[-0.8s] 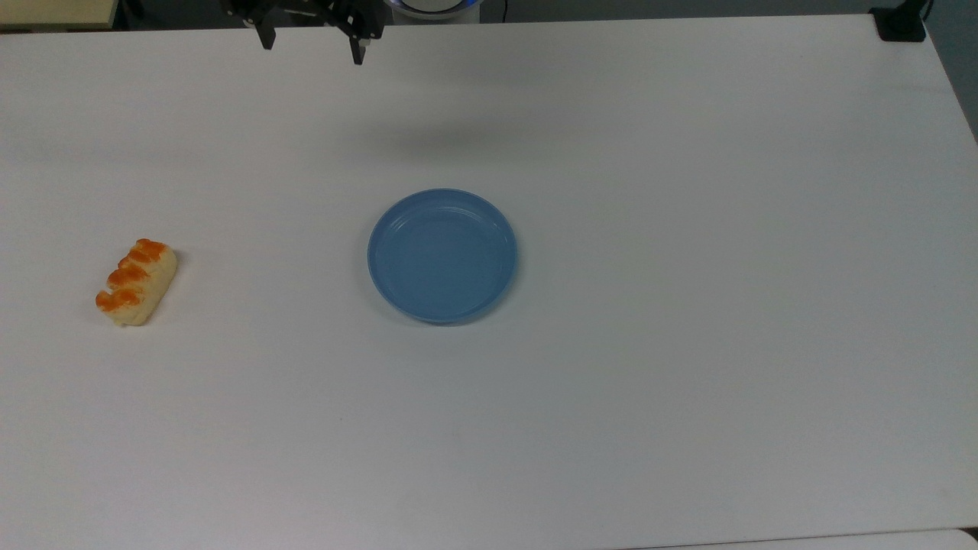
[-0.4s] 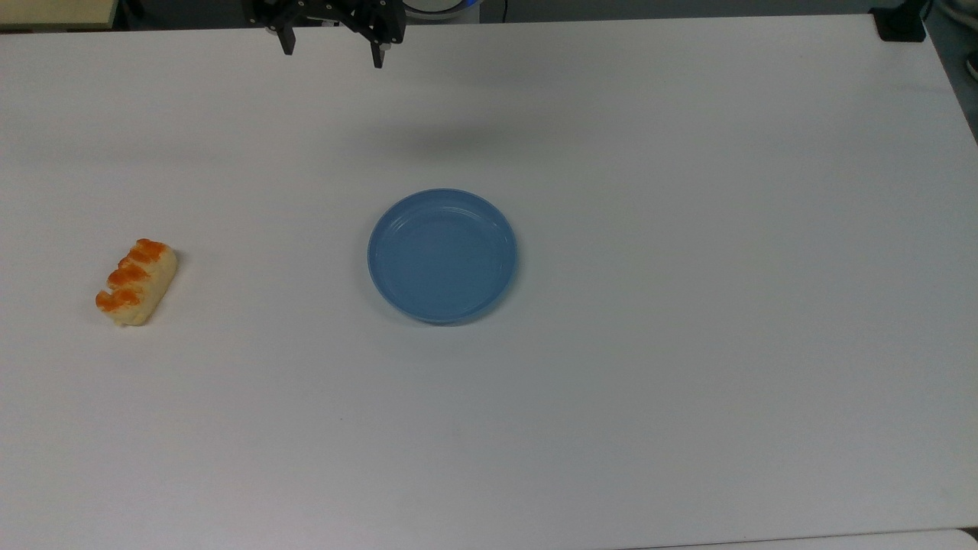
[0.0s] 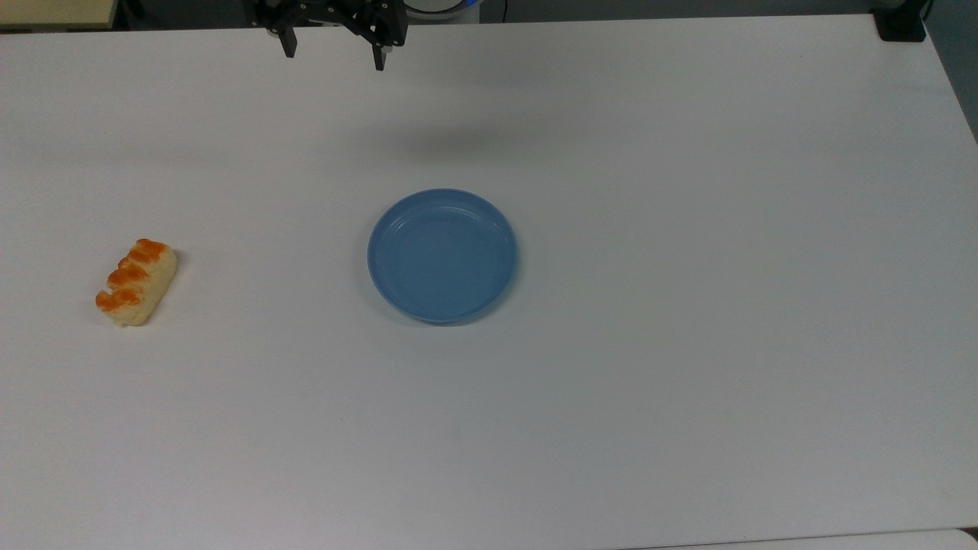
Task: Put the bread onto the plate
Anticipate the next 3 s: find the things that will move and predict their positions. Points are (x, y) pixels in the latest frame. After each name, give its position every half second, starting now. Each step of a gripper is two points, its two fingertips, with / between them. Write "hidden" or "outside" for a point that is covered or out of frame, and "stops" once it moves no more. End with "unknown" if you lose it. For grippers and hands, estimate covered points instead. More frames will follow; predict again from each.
toy bread with orange top: (138, 283) (138, 283) (138, 283) (138, 283) (138, 285) (179, 284) (399, 267)
gripper: (295, 52)/(377, 63) (262, 102)/(343, 115) (163, 209)/(238, 227) (120, 255)/(187, 278) (114, 273)/(168, 293) (159, 281)/(172, 285) (402, 257)/(417, 258)

